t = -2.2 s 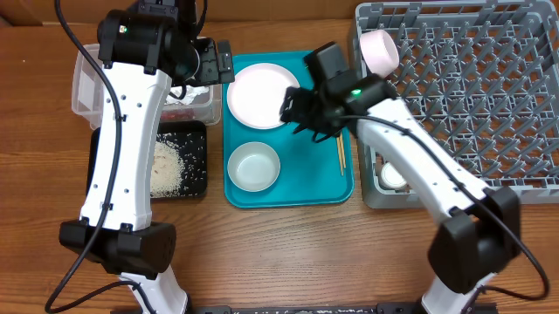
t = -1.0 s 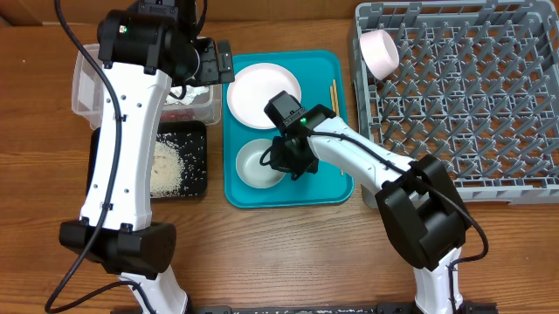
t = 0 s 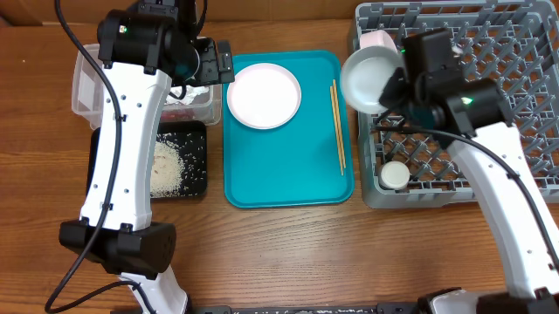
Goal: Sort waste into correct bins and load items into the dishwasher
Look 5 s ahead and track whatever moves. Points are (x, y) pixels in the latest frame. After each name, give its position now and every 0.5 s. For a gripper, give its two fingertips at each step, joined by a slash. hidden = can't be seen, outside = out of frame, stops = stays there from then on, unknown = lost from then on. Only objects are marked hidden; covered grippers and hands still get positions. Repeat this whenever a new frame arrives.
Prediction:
pale grey bowl: (372, 79) (436, 59) (431, 67) (418, 70) (414, 76) (412, 80) (419, 79) (423, 79) (417, 82) (410, 87) (398, 99)
robot's right gripper: (404, 94)/(404, 94) (473, 80)/(473, 80) (449, 87)/(449, 87) (440, 84)/(440, 84) (437, 87)/(437, 87) (435, 89)/(435, 89) (445, 83)/(445, 83) (441, 89)/(441, 89) (441, 91)/(441, 91) (429, 96)/(429, 96) (399, 105)/(418, 106)

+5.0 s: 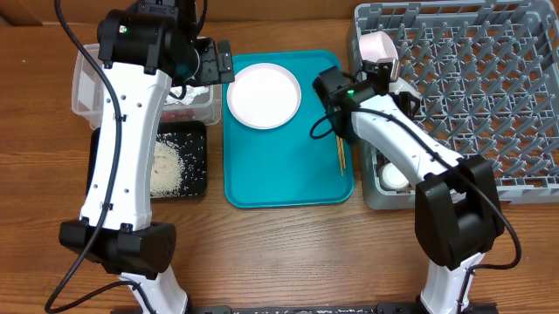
pale grey bowl: (398, 99) hidden (394, 107) (391, 108) (387, 112) stops
pink plate: (264, 96) (264, 96) (264, 96) (264, 97) (267, 107) (314, 90) (424, 18) (440, 18) (431, 39) (429, 44) (430, 44)
robot's right gripper: (399, 105)/(418, 106) (363, 90)/(391, 95) (296, 85)/(314, 92) (292, 108)/(303, 114) (300, 125)/(300, 126) (317, 101)/(317, 101) outside (485, 5)/(485, 5) (456, 30)/(467, 27) (433, 28)/(480, 22) (395, 34)/(446, 38)

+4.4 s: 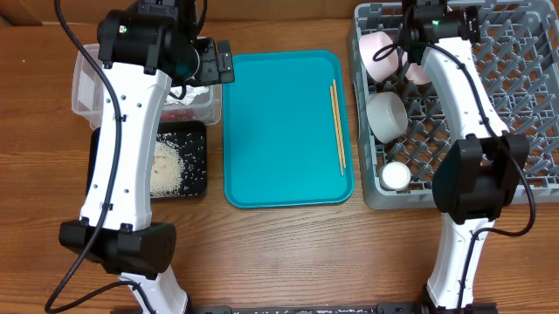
robot's left gripper: (176, 79)/(225, 70) (176, 79)/(225, 70) (176, 79)/(225, 70) (178, 66)/(228, 57) (179, 69)/(229, 60) (177, 88)/(226, 78) (137, 90)/(183, 71) stops
robot's right gripper: (431, 34)/(477, 25) (414, 22)/(469, 26) (368, 50)/(411, 56) (371, 56)/(413, 74) (368, 57)/(411, 75) (341, 64)/(386, 76) (312, 110)/(341, 109) (317, 130)/(341, 126) (319, 130)/(341, 127) (324, 140)/(337, 138) (330, 140)/(333, 139)

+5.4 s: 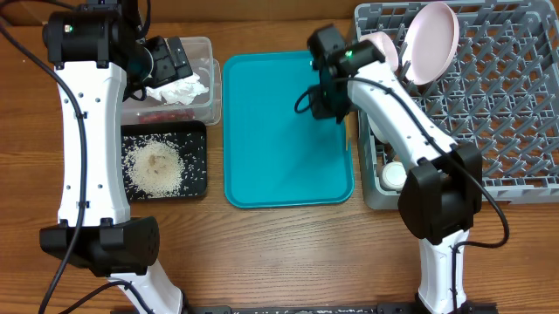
wooden chopstick: (339, 105) (299, 102) (272, 100) (271, 100) (274, 101) (281, 100) hidden (407, 54) (403, 83) (400, 103) (400, 103)
robot's right gripper: (328, 109)/(330, 109) (329, 78)/(343, 77) (278, 99)/(303, 99) (254, 113)/(277, 112) (271, 124)/(283, 124) (283, 134)/(283, 134) (311, 86)/(311, 86) (412, 61)/(412, 61) (402, 77)/(421, 77) (316, 74)/(334, 70) (337, 102)/(350, 99)

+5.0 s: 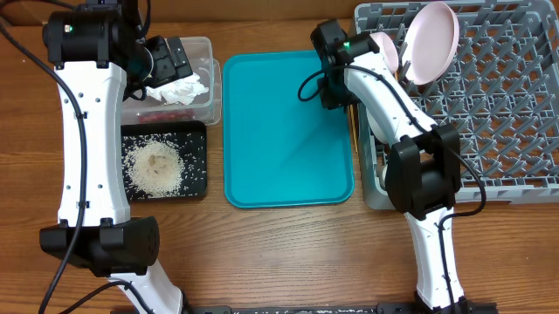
robot's right gripper: (337, 102)/(350, 99) (340, 109)/(351, 106) (339, 107)/(350, 105) (338, 108)/(349, 105) (322, 103)/(334, 100) (297, 59)/(349, 44) (349, 62)/(414, 50) (432, 28)/(506, 31) (445, 89)/(506, 98) (410, 169)/(455, 172) (402, 176)/(445, 176)

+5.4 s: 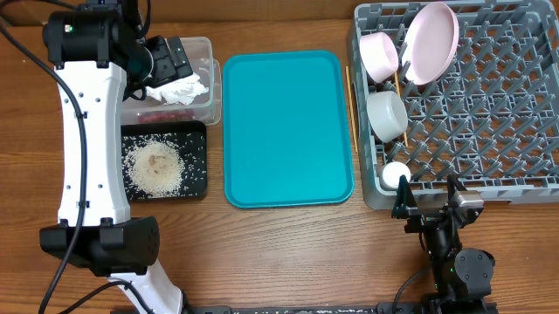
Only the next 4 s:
robot's left gripper: (136, 90)/(183, 70) (136, 90)/(183, 70) (136, 90)/(183, 70) (136, 90)/(183, 70) (129, 64)/(178, 48) (109, 65)/(171, 66) (142, 160)/(193, 162) (150, 176)/(198, 178) (154, 183)/(201, 185)

